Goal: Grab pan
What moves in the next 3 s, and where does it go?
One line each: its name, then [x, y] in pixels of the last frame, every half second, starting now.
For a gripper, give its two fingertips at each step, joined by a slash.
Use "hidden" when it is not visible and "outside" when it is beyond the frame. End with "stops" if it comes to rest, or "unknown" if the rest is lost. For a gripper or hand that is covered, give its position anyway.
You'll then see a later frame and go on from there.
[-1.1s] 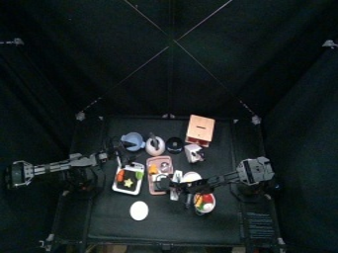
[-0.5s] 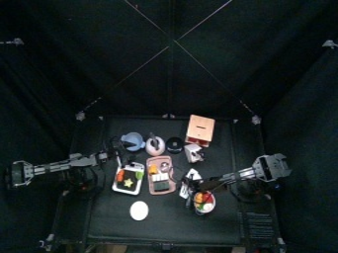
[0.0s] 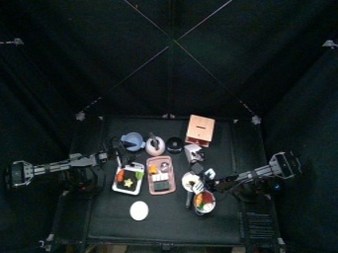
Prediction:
robot's right gripper: [187, 185]/[194, 177] [196, 183]/[205, 177] [196, 183]/[204, 177] [196, 182]/[204, 177] [196, 182]/[205, 177] [198, 183]/[203, 180] [197, 182]/[198, 181]

